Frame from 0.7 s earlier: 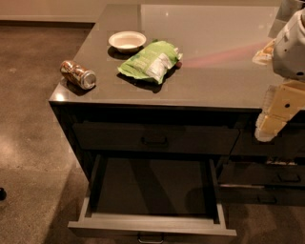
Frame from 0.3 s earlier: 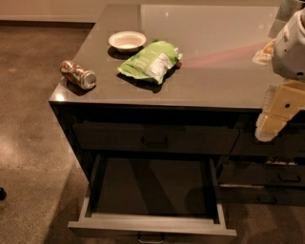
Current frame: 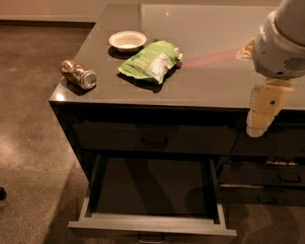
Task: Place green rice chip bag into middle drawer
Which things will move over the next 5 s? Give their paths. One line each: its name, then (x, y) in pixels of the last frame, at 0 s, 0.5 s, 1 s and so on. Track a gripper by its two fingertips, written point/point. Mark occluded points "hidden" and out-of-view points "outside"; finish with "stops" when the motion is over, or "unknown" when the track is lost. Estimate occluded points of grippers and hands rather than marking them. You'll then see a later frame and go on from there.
green rice chip bag: (151, 62) (151, 62) (151, 62) (151, 62) (151, 62) (151, 62) (151, 62) (150, 63) (155, 61) (168, 58) (187, 55)
robot gripper: (237, 57)/(254, 134) (194, 42)/(228, 102) (176, 35)/(217, 89) (170, 34)/(214, 85) (157, 31)/(204, 74) (143, 34)/(191, 64) (137, 43)/(182, 66) (136, 51)/(176, 71) (146, 52)/(172, 70) (164, 50)/(178, 66) (184, 46)/(196, 64)

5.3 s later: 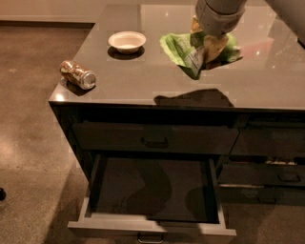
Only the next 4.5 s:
green rice chip bag: (199, 51) (201, 68) (202, 85) (205, 106) (204, 129) (202, 145) (199, 146) (188, 158) (183, 171) (184, 183)
robot gripper: (196, 43)/(206, 62) (197, 60)/(205, 78) (198, 76)/(204, 94) (202, 97)/(208, 117) (201, 118)/(205, 139) (199, 133)/(202, 155) (197, 135)/(200, 156) (188, 147)/(191, 169) (185, 162)/(189, 181) (187, 174)/(190, 193)

